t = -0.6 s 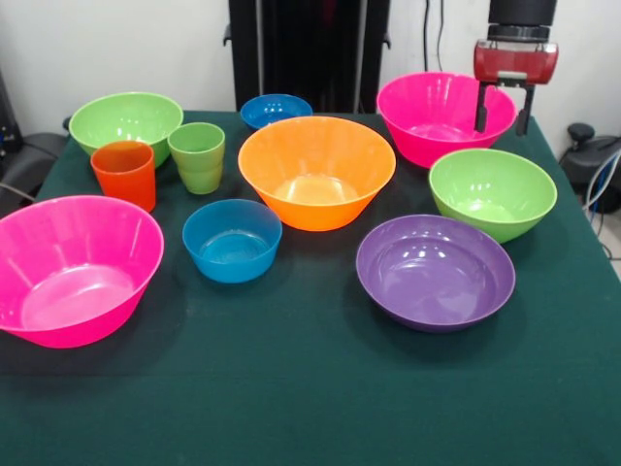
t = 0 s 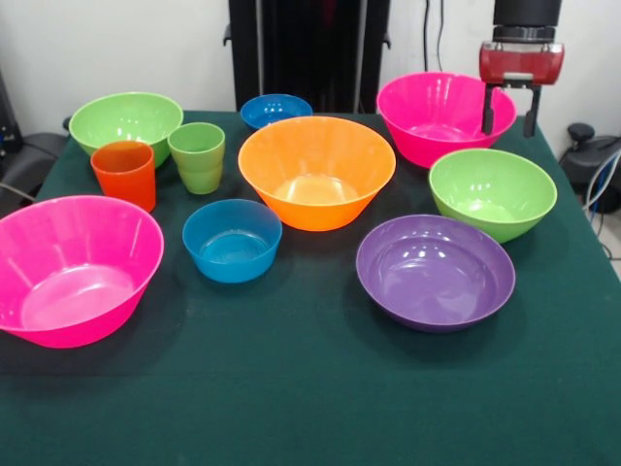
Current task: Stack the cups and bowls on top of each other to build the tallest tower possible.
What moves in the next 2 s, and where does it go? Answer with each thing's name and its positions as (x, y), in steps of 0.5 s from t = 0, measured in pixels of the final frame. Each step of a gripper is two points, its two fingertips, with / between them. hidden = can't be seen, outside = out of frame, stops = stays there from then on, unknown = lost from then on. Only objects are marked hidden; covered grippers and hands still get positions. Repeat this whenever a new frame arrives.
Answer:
gripper: (527, 137)/(496, 135) (532, 138)/(500, 136) (525, 140)/(494, 138) (495, 136)/(465, 132) (458, 128)/(431, 122)

